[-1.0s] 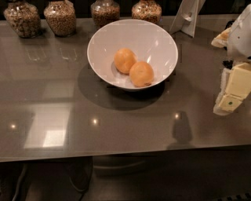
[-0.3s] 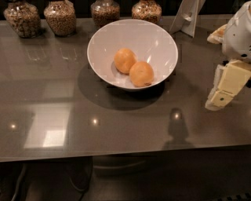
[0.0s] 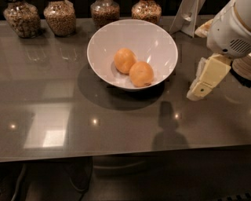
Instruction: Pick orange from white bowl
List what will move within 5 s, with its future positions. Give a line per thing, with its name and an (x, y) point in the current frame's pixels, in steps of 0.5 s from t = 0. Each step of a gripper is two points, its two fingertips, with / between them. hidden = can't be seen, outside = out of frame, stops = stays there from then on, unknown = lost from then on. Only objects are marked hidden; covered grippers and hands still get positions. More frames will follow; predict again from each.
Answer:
robot gripper with cream fingers: (191, 98)/(196, 33) (170, 82)/(182, 24) (157, 73)/(172, 19) (147, 66)/(164, 20) (138, 59)/(156, 22) (129, 53)/(148, 24) (122, 51)/(138, 28) (115, 58)/(132, 37) (112, 62)/(129, 43) (113, 64)/(129, 45) (114, 67)/(130, 47)

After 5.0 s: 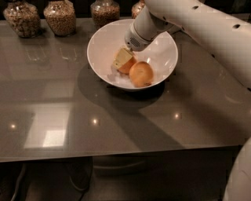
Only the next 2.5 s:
orange: (125, 61) (125, 61) (125, 61) (126, 60) (126, 56) (127, 53)
robot gripper with cream fingers: (114, 67)/(130, 47) (115, 69)/(130, 49) (116, 69)/(130, 51) (118, 69)/(130, 51) (118, 66)/(131, 48) (119, 63)/(132, 44)

